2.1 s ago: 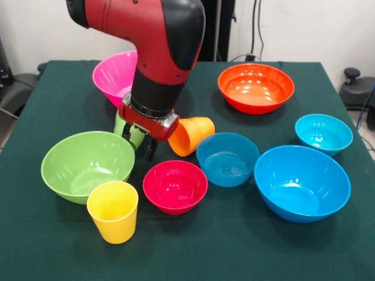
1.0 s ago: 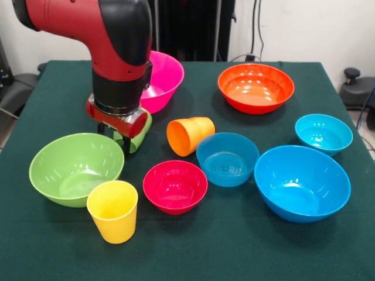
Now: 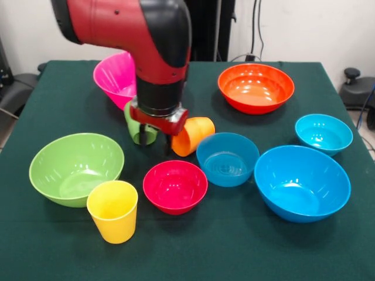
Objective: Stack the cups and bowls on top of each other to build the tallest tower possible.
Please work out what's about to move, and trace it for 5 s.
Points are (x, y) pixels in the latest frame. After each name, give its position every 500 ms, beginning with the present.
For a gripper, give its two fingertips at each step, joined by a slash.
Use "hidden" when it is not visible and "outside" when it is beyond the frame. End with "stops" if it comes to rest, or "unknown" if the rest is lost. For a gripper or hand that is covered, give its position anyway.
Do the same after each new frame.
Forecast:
orange cup: (192, 135) (199, 129) (201, 126) (200, 127) (209, 124) (205, 127) (190, 138) stops
translucent blue bowl: (227, 159) (232, 161) (233, 162) (233, 162) (237, 164) stops
large blue bowl: (302, 184) (302, 184) (303, 184) (303, 184) (309, 188) stops
gripper: (164, 156)/(146, 148) (197, 136)/(179, 129) (202, 128)/(183, 122) (199, 127)/(181, 120) (213, 123)/(194, 116) (239, 109)/(220, 103) (258, 99)/(238, 93) (239, 101)/(220, 95) (204, 107)/(186, 100) (190, 113)/(173, 106) (177, 122)/(161, 114)

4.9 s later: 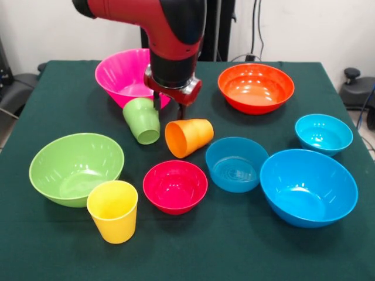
green cup: (142, 120) (125, 125) (109, 131) (103, 134) stops
orange cup: (189, 137) (189, 138) (189, 138) (195, 142) stops
gripper: (180, 120)/(163, 112) (171, 128)/(155, 120) (167, 132)/(151, 124) (174, 136)/(157, 128) (173, 128)/(154, 120) (169, 107)/(150, 99) (135, 115)/(117, 104) (131, 134)/(114, 124) (139, 137)/(123, 128) stops

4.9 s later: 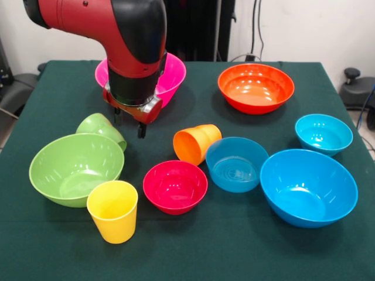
orange cup: (197, 143) (197, 143) (197, 143) (197, 143) (197, 143) (197, 143) (197, 143) (197, 143) (197, 143) (198, 142) (201, 133)
gripper: (140, 137)/(124, 128) (141, 134)/(125, 124) (132, 130)/(116, 120) (116, 119)/(101, 109) (124, 122)/(108, 112) (150, 138)/(133, 129) (178, 151)/(160, 141) (192, 159)/(174, 149) (188, 156)/(170, 146) (193, 149)/(175, 139) (206, 136)/(191, 126)

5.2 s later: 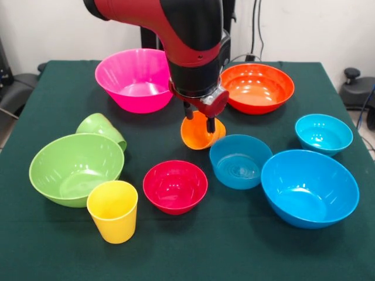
orange cup: (202, 130) (205, 125) (212, 121) (217, 117) stops
gripper: (208, 133)/(192, 123) (214, 129)/(198, 119) (223, 125)/(208, 115) (250, 95)/(235, 86) (257, 69)/(242, 60) (220, 74)/(205, 64) (186, 94)/(172, 83) (193, 102)/(178, 90) (185, 98)/(170, 86) (151, 92)/(138, 80) (147, 88)/(134, 76)

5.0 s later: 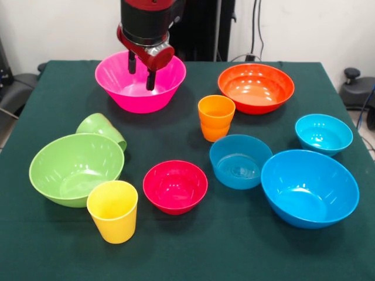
gripper: (149, 88)/(135, 76) (151, 89)/(138, 77) (160, 85)/(146, 73) (173, 83)/(159, 71) (183, 84)/(168, 72) (200, 86)/(184, 75) (208, 94)/(192, 83) (203, 96)/(187, 85) (199, 96)/(183, 85) (198, 98)/(183, 87) (196, 104)/(181, 93)

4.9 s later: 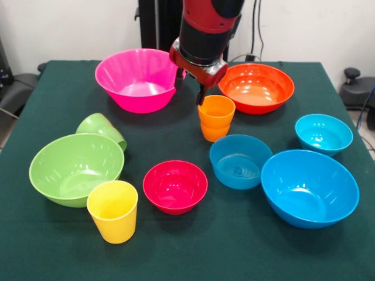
gripper: (197, 103)/(182, 92) (194, 105)/(179, 93) (191, 103)/(176, 91) (194, 72)/(178, 60) (196, 55)/(180, 43) (195, 58)/(180, 46) (201, 63)/(185, 52) (203, 66)/(189, 56) (192, 69)/(178, 58) (144, 72)/(132, 61) (137, 71)/(126, 60)

